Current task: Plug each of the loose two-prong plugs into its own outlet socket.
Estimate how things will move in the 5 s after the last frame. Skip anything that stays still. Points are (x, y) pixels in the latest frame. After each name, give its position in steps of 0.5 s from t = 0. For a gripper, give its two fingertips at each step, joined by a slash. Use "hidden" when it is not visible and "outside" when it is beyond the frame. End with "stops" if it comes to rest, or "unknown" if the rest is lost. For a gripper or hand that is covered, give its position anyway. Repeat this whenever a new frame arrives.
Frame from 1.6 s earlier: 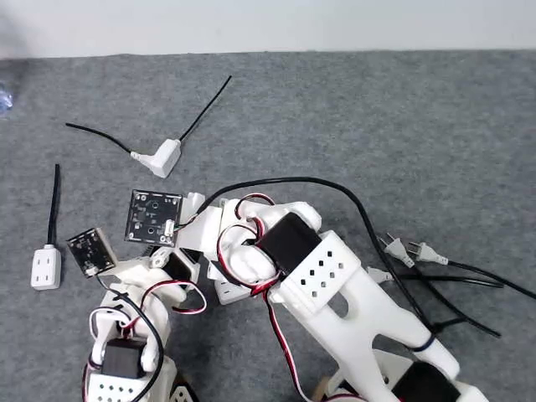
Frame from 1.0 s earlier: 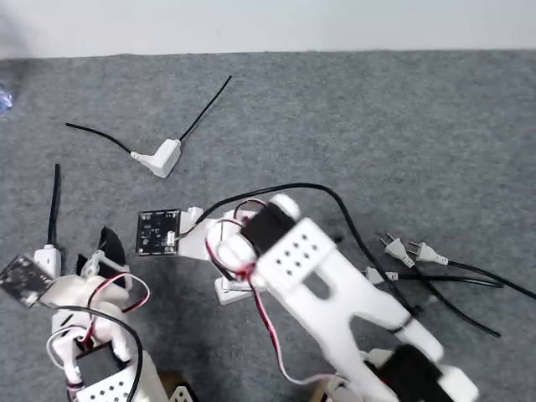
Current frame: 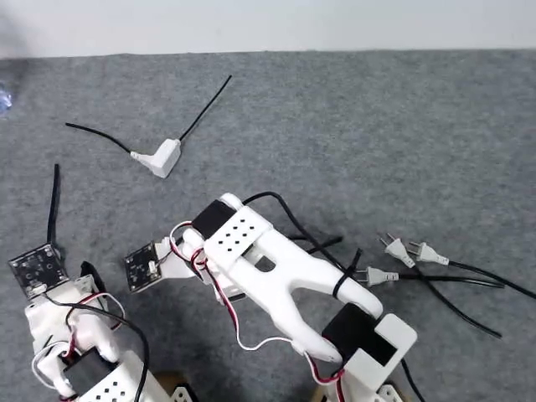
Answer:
left gripper: (60, 276)/(85, 261) (61, 277)/(85, 262) (61, 277)/(86, 263) (62, 277)/(87, 263) (63, 277)/(88, 263) (63, 277)/(89, 263) (63, 277)/(89, 263) (63, 277)/(89, 263) (74, 270)/(102, 257) (148, 234)/(183, 224) (154, 234)/(188, 224)
right gripper: (234, 258)/(229, 242) (235, 258)/(231, 242) (237, 257)/(232, 241) (241, 256)/(236, 239) (256, 248)/(253, 231) (264, 243)/(263, 225) (264, 243)/(261, 225) (263, 244)/(260, 225) (258, 241)/(256, 224) (234, 242)/(234, 225) (222, 249)/(222, 232)

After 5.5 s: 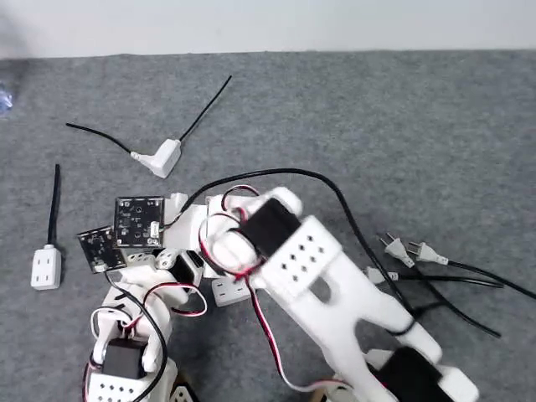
white two-prong plug: hidden (264, 281) (259, 283) (258, 283) (258, 284) (254, 286) hidden hidden hidden hidden hidden
white outlet socket: (235, 288) (234, 287) (234, 287) (234, 287) (234, 287) (229, 299) stops
left gripper: (159, 234)/(193, 224) (162, 232)/(198, 224) (159, 254)/(194, 245) stops
right gripper: (209, 255)/(209, 239) (229, 264)/(234, 237) (250, 278)/(264, 253) (250, 284)/(267, 262) (250, 290)/(271, 270) (248, 293)/(264, 279) (249, 270)/(259, 256) (268, 260)/(266, 244) (266, 267)/(265, 250) (264, 258)/(265, 241) (259, 259)/(270, 245)

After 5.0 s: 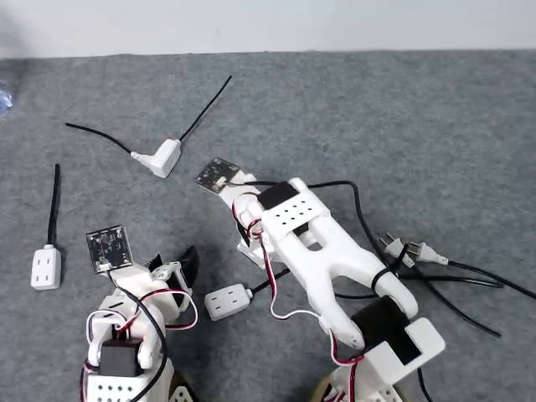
left gripper: (159, 254)/(193, 245) (159, 254)/(193, 245) (159, 254)/(193, 245) (159, 254)/(193, 245) (159, 254)/(193, 245) (159, 254)/(193, 245) (159, 254)/(193, 245) (159, 254)/(193, 245) (159, 254)/(193, 245) (173, 241)/(207, 230) (187, 228)/(220, 216)
right gripper: (259, 259)/(270, 245) (267, 263)/(277, 249) (267, 265)/(277, 251) (266, 265)/(277, 251) (265, 261)/(275, 247) (264, 268)/(274, 254) (264, 269)/(276, 254) (265, 271)/(278, 255) (265, 271)/(279, 255) (245, 261)/(254, 245) (223, 252)/(228, 235)

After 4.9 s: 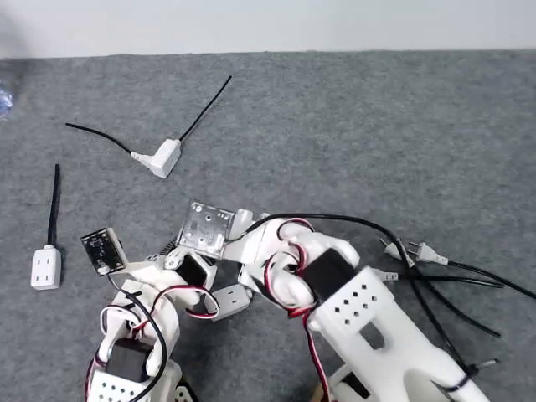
left gripper: (184, 230)/(218, 218) (191, 224)/(224, 211) (192, 225)/(225, 213) (193, 227)/(226, 217) (193, 229)/(227, 218) (193, 230)/(227, 220) (193, 231)/(227, 221) stops
right gripper: (228, 253)/(234, 236) (215, 253)/(220, 236) (227, 254)/(233, 238) (252, 249)/(258, 233) (269, 252)/(276, 236) (272, 257)/(277, 241) (269, 257)/(274, 241) (268, 257)/(273, 241) (267, 255)/(272, 239) (263, 252)/(268, 236) (241, 252)/(246, 235)

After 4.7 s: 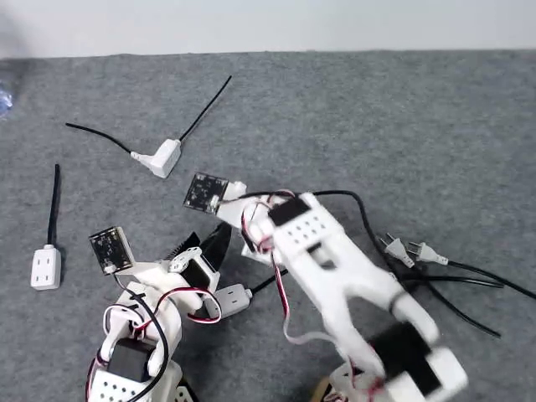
left gripper: (193, 231)/(227, 221) (198, 235)/(232, 225) (201, 235)/(237, 225) (204, 237)/(239, 228) (206, 239)/(242, 232) stops
right gripper: (255, 249)/(260, 233) (232, 254)/(237, 237) (223, 258)/(228, 241) (233, 255)/(239, 239) (257, 243)/(264, 227) (263, 243)/(269, 227) (262, 243)/(267, 227) (262, 241)/(267, 225) (259, 244)/(261, 228) stops

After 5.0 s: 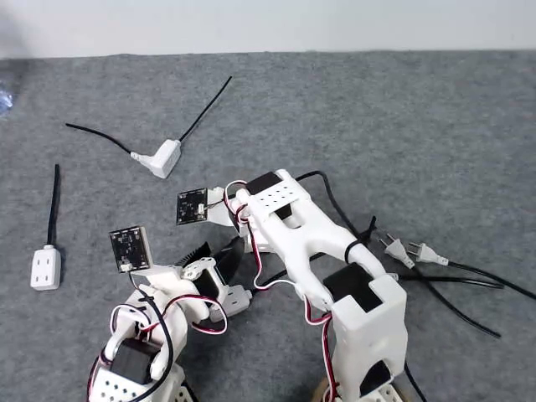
left gripper: (207, 242)/(242, 236) (207, 242)/(242, 236) (204, 241)/(240, 234) (201, 240)/(236, 233) (197, 240)/(233, 232) (157, 241)/(189, 225) (117, 254)/(146, 231) (101, 272)/(130, 250) (102, 274)/(131, 252) stops
right gripper: (260, 245)/(258, 229) (260, 242)/(259, 225) (253, 243)/(256, 227) (239, 250)/(243, 234) (223, 260)/(227, 244) (224, 266)/(227, 250) (228, 281)/(228, 265) (232, 304)/(227, 288) stops

